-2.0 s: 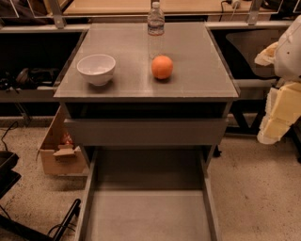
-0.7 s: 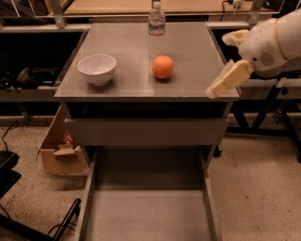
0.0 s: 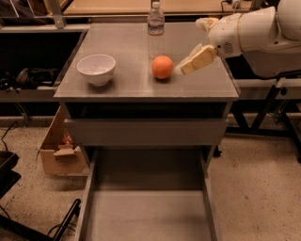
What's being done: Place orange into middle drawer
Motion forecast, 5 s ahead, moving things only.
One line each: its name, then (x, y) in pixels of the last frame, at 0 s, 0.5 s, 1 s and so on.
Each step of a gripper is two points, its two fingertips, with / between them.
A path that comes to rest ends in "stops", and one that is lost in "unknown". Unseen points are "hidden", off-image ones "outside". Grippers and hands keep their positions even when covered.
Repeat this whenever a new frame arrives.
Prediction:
orange: (162, 67) (162, 67) (162, 67) (162, 67) (162, 67) (162, 67) (160, 68) (161, 59) (168, 56) (187, 86) (204, 123)
white gripper with yellow fingers: (178, 71)/(198, 23) (172, 75)/(192, 30) (164, 79)/(185, 41) (158, 79)/(178, 46) (152, 77)/(168, 49) (152, 75)/(161, 55) (151, 75)/(159, 57) (151, 69)/(161, 48) (157, 68)/(168, 43) (174, 99)/(187, 74) (190, 135)/(203, 111)

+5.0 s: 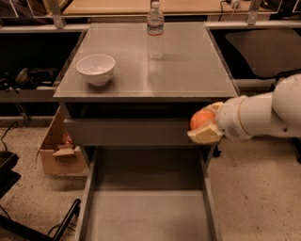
orange: (204, 123) (200, 137) (192, 140) (169, 162) (147, 184) (129, 201) (119, 207) (117, 211) (116, 213) (116, 213) (126, 220)
white gripper with yellow fingers: (190, 135)/(203, 111) (186, 149)/(200, 125) (179, 152)/(191, 128) (158, 174)/(169, 151) (136, 196)/(147, 175) (119, 212)/(129, 193) (110, 217)/(120, 199) (108, 221)/(118, 203) (107, 222)/(117, 205) (106, 222)/(118, 205) (103, 231)/(126, 197)

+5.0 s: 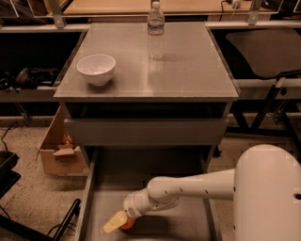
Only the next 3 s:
orange: (126, 220) (123, 221) stops
white gripper with yellow fingers: (103, 231)/(126, 197) (102, 231)/(125, 197) (102, 231)/(123, 196) (101, 224)/(122, 187) (111, 210)/(134, 168) (126, 194)/(149, 146) (136, 178)/(163, 128)

